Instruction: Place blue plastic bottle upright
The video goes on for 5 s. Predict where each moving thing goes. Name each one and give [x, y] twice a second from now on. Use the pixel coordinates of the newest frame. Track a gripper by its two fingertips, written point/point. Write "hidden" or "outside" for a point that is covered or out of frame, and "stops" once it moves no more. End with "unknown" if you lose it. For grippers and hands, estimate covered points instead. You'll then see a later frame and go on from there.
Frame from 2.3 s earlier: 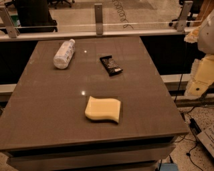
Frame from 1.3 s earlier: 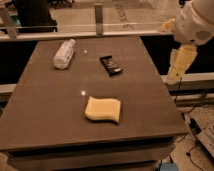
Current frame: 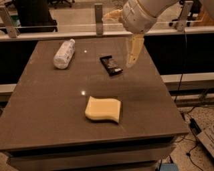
robot gripper with yellow fingers: [102, 19]/[129, 66] [90, 20]/[121, 60] [76, 23]/[111, 55] [62, 27]/[100, 52] [47, 31]/[89, 51] [45, 39]/[87, 51] [45, 43]/[87, 49] [47, 43]/[88, 50] [50, 42]/[89, 50] [53, 45]/[84, 52] [56, 48]/[79, 54]

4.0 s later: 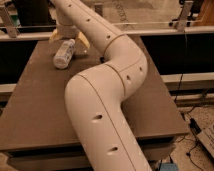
clear plastic bottle with blue and white label: [65, 54] [65, 54] [65, 54] [64, 52] [62, 46] [59, 40] [60, 37] [62, 34] [61, 34] [58, 34] [56, 34]
robot gripper with yellow fingers: [50, 42]/[89, 50] [53, 45]/[84, 52] [56, 48]/[79, 54] [57, 48]/[75, 53] [55, 42]/[73, 47] [53, 36]/[71, 42] [53, 34]/[72, 39] [54, 33]/[73, 38] [52, 32]/[71, 36] [48, 32]/[66, 32] [43, 31]/[61, 29]

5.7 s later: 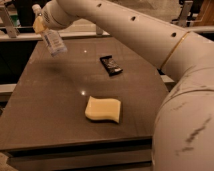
clear plastic bottle with blue and white label: [50, 32] [51, 34] [52, 36] [53, 37] [54, 39] [53, 40] [50, 43] [47, 47] [46, 50] [46, 54] [46, 57]
robot gripper with yellow fingers: [35, 31]/[48, 25] [36, 34]/[49, 26] [37, 36]/[49, 28] [39, 38]/[49, 29] [40, 39]/[50, 31] [39, 40]/[50, 32] [37, 44]/[47, 34] [34, 48]/[44, 37] [33, 52]/[44, 40] [33, 55]/[45, 44] [34, 59]/[46, 47]

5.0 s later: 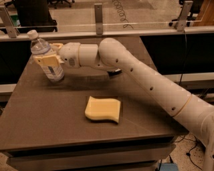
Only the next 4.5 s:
robot gripper with yellow fingers: [34, 59]/[46, 47] [34, 59]/[46, 47] [35, 60]/[47, 48] [34, 60]/[47, 48] [33, 62]/[48, 47] [36, 71]/[58, 44] [41, 75]/[67, 43] [51, 73]/[81, 37] [61, 71]/[95, 32] [68, 70]/[104, 29]

